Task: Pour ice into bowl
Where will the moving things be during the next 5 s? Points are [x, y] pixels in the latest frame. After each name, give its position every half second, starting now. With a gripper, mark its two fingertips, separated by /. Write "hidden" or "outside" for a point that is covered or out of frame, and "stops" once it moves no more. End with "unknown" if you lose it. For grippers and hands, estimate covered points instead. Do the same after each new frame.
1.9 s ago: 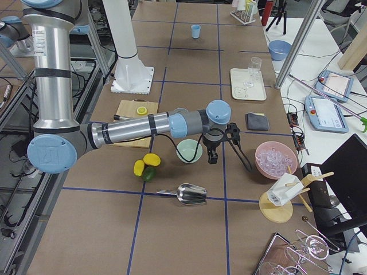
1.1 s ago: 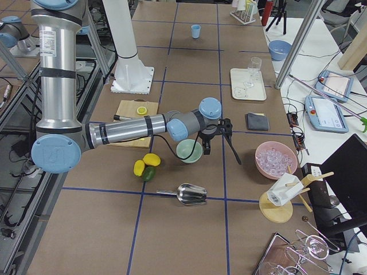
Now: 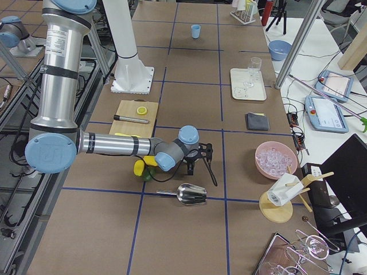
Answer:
pale green bowl: hidden hidden [189, 148] [190, 136] [190, 121] [190, 105] [190, 88] [189, 68] [191, 66] [193, 66] [194, 67]
robot's left gripper: outside outside outside outside outside/[211, 2] outside/[211, 2] outside/[211, 2] stops
robot's right gripper: [192, 157]/[191, 172] [191, 163]/[191, 167] [191, 157]/[191, 158] [194, 142]/[194, 143] [194, 132]/[194, 133] [192, 117]/[191, 119] [190, 93]/[189, 94] [187, 73]/[186, 74] [191, 67]/[190, 68] [192, 71]/[192, 71] [192, 72]/[192, 73]

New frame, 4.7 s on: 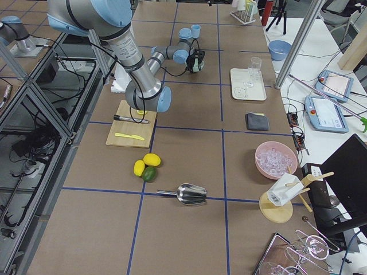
robot's left gripper: [218, 1]/[211, 5] [218, 1]/[211, 5] [217, 1]/[210, 6] [212, 2]/[206, 7] [202, 1]/[197, 5] [198, 10]/[194, 13] [194, 15]/[191, 20] [192, 18]/[189, 23] [192, 23]/[189, 28] [192, 27]/[190, 33] [195, 25]/[193, 31]
robot's right gripper: [192, 72]/[192, 72] [192, 71]/[191, 73] [195, 63]/[190, 72] [201, 60]/[196, 70] [199, 77]/[195, 89] [199, 90]/[195, 103] [199, 94]/[195, 106] stops

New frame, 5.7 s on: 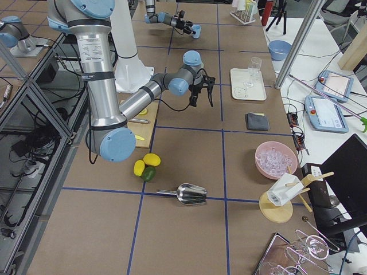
light blue cup: [196, 32] [196, 31] [197, 31] [198, 30] [199, 32] [199, 37] [199, 44] [198, 49] [197, 50] [195, 47] [194, 44]
robot's left gripper: [197, 26]/[195, 32] [199, 27]/[198, 33] [200, 29]/[200, 34] [201, 29]/[200, 34] [204, 30]/[201, 37] [205, 35]/[202, 43] [207, 42]/[203, 51] [205, 45]/[202, 52] [202, 47]/[201, 51] [200, 45]/[199, 48] [199, 41]/[198, 46]
robot's right gripper: [199, 94]/[195, 106] [198, 93]/[194, 106] [198, 93]/[194, 105] [198, 92]/[194, 104] [199, 92]/[195, 104] [199, 94]/[195, 106] [200, 97]/[195, 110] [199, 101]/[194, 114] [197, 105]/[192, 117] [196, 109]/[190, 121] [196, 109]/[190, 121]

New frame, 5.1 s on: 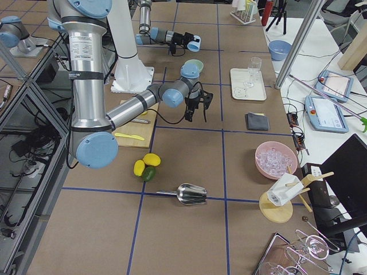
light blue cup: [194, 44] [194, 42] [197, 41] [200, 41] [201, 37] [202, 33] [202, 29] [202, 27] [201, 28] [199, 30] [198, 31]
robot's left gripper: [200, 40]/[198, 46] [200, 37]/[199, 45] [202, 37]/[200, 44] [207, 38]/[204, 45] [208, 36]/[204, 44] [206, 29]/[203, 36] [206, 26]/[205, 31] [205, 25]/[205, 30] [204, 26]/[204, 31] [202, 29]/[202, 33] [201, 30]/[201, 34]
robot's right gripper: [196, 109]/[191, 121] [197, 109]/[191, 121] [197, 108]/[191, 120] [197, 106]/[191, 118] [196, 104]/[191, 116] [196, 103]/[191, 115] [198, 101]/[193, 114] [199, 99]/[194, 111] stops

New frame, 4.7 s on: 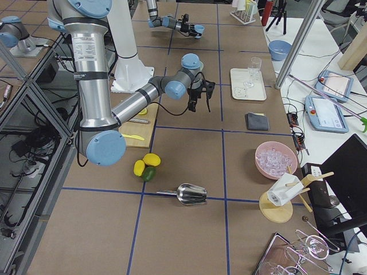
pale green bowl: [194, 67] [194, 67] [194, 67] [194, 67] [194, 67] [194, 67] [194, 67] [194, 67] [194, 67] [195, 77] [195, 87]
robot's left gripper: [201, 30]/[201, 34] [200, 29]/[200, 34] [196, 27]/[193, 34] [189, 27]/[184, 34] [190, 20]/[183, 25] [197, 7]/[190, 14] [206, 3]/[199, 10] [214, 4]/[208, 10] [218, 1]/[213, 8] [214, 6]/[211, 10] [216, 7]/[215, 11]
robot's right gripper: [199, 99]/[194, 111] [199, 97]/[194, 110] [200, 94]/[195, 106] [200, 83]/[195, 95] [198, 70]/[192, 81] [197, 66]/[191, 76] [195, 68]/[189, 77] [193, 69]/[188, 78] [191, 72]/[189, 75] [191, 73]/[191, 73] [192, 89]/[192, 90]

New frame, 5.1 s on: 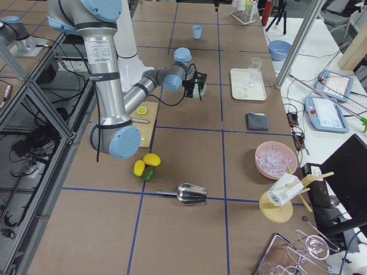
pale green bowl: [196, 89] [192, 115] [188, 135] [187, 142] [187, 143] hidden hidden [187, 143] stops
robot's left gripper: [217, 6]/[216, 10] [218, 0]/[216, 5] outside/[215, 4] outside/[216, 4] outside/[215, 4] outside/[216, 0] outside outside outside outside outside
robot's right gripper: [192, 97]/[191, 97] [191, 127]/[191, 128] [187, 143]/[187, 144] [186, 147]/[186, 148] [190, 145]/[188, 152] [197, 149]/[194, 166] [200, 161]/[199, 180] [203, 162]/[205, 183] stops

